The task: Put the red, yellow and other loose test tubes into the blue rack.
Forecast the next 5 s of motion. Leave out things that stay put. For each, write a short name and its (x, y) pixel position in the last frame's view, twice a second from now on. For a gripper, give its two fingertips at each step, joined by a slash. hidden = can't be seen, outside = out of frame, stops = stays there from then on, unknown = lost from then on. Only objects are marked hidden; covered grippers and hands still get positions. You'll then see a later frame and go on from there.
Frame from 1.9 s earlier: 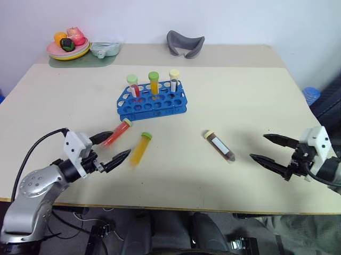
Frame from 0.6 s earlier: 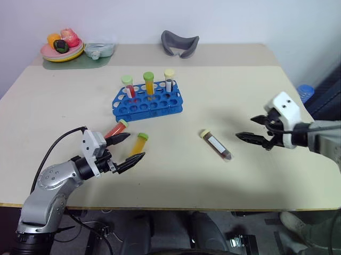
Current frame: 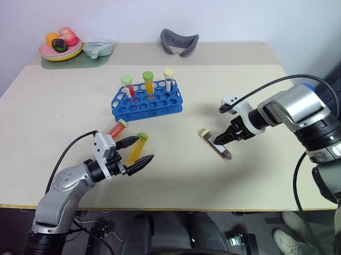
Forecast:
brown test tube with cream cap: (216, 145) (216, 145) (215, 144) (212, 144) (211, 144) (210, 145) (209, 146) (212, 143) (211, 141) (183, 116) (174, 72)
yellow test tube with green cap: (136, 150) (136, 150) (135, 150) (133, 151) (133, 151) (132, 152) (132, 153) (131, 153) (130, 154) (132, 152) (135, 151)
red test tube with pale green cap: (113, 133) (113, 133) (112, 134) (110, 135) (109, 135) (108, 136) (108, 137) (107, 137) (106, 137) (109, 135) (111, 134)
left gripper: (140, 137)/(155, 155) (144, 141)/(159, 157) (144, 143)/(160, 159) (143, 143)/(160, 159) (144, 143)/(160, 159) (143, 146)/(160, 161) (142, 148)/(159, 163) (140, 148)/(157, 165) (141, 147)/(157, 166) (129, 137)/(148, 150) (111, 118)/(133, 126)
right gripper: (222, 134)/(214, 143) (224, 140)/(215, 151) (222, 140)/(214, 152) (218, 139)/(209, 150) (216, 139)/(206, 150) (215, 140)/(205, 151) (212, 138)/(202, 149) (211, 135)/(205, 143) (209, 135)/(204, 141) (181, 108)/(175, 114) (178, 63)/(167, 66)

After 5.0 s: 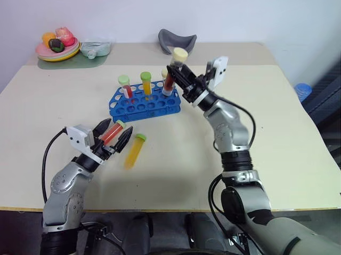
brown test tube with cream cap: (174, 72) (167, 82) (171, 84) (174, 87) (175, 88) (174, 90) (172, 95) (173, 97) (172, 98) (176, 97) (178, 97)
left gripper: (111, 118)/(133, 126) (100, 112)/(125, 119) (99, 112)/(124, 119) (99, 111)/(123, 118) (100, 110)/(125, 118) (101, 110)/(126, 117) (105, 110)/(130, 118) (115, 118)/(138, 126) (119, 126)/(140, 134) (122, 128)/(142, 135) (123, 130)/(143, 136)
right gripper: (178, 63)/(167, 66) (173, 76)/(160, 79) (176, 79)/(164, 81) (179, 81)/(168, 83) (180, 82)/(168, 85) (180, 83)/(168, 86) (182, 81)/(166, 88) (198, 91)/(185, 107) (223, 121)/(221, 145) (226, 130)/(227, 157) (223, 130)/(221, 158)

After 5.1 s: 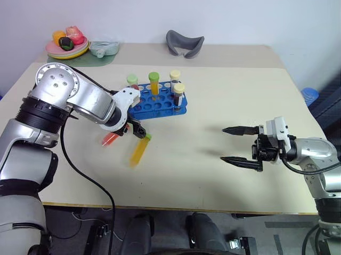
yellow test tube with green cap: (140, 150) (140, 150) (139, 150) (139, 150) (141, 148) (133, 134) (154, 101) (147, 96) (155, 91) (160, 91) (159, 92)
left gripper: (124, 131)/(143, 137) (128, 134)/(148, 141) (133, 135)/(152, 142) (134, 138)/(151, 143) (139, 138)/(149, 141) (132, 123)/(143, 126) (154, 89)/(163, 92) (146, 85)/(158, 88) (153, 80)/(166, 81) (159, 81)/(171, 82) (156, 82)/(169, 85)
right gripper: (222, 130)/(220, 158) (222, 131)/(218, 159) (224, 132)/(220, 161) (225, 132)/(220, 160) (225, 131)/(220, 159) (224, 126)/(219, 155) (221, 118)/(217, 146) (220, 119)/(217, 146) (220, 115)/(217, 142) (224, 111)/(217, 135) (230, 111)/(220, 133)

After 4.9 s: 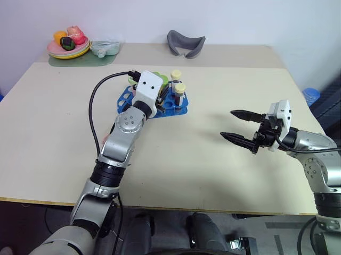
yellow test tube with green cap: (159, 92) (158, 92) (157, 97) (157, 100) stops
red test tube with pale green cap: (116, 132) (116, 132) (116, 132) (116, 132) (116, 132) (117, 132) (115, 133) (124, 123) (134, 113) (135, 92) (134, 93)
left gripper: (157, 82)/(169, 84) (155, 83)/(167, 85) (153, 90)/(165, 92) (145, 93)/(170, 97) (117, 98)/(139, 101) (110, 119)/(131, 124) (113, 122)/(131, 127) (123, 111)/(139, 116) (134, 100)/(147, 104) (133, 75)/(147, 80) (131, 78)/(145, 82)
right gripper: (230, 112)/(220, 133) (231, 111)/(220, 133) (231, 110)/(220, 132) (231, 109)/(220, 130) (227, 110)/(216, 131) (223, 115)/(213, 135) (228, 126)/(222, 152) (224, 124)/(219, 150) (220, 122)/(216, 148) (216, 118)/(213, 144) (215, 116)/(212, 142)

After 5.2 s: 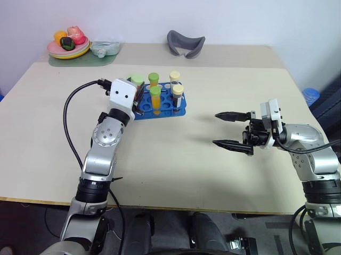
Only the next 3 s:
red test tube with pale green cap: (134, 93) (136, 94) (134, 93) (134, 94) (137, 101) (136, 103) (135, 103)
left gripper: (130, 79)/(144, 83) (131, 82)/(144, 86) (129, 81)/(142, 85) (128, 83)/(141, 87) (130, 91)/(145, 96) (122, 100)/(145, 107) (106, 117)/(131, 127)
right gripper: (215, 115)/(212, 141) (214, 116)/(211, 141) (214, 115)/(210, 140) (214, 114)/(209, 139) (214, 114)/(209, 139) (213, 116)/(206, 140) (225, 130)/(213, 148)

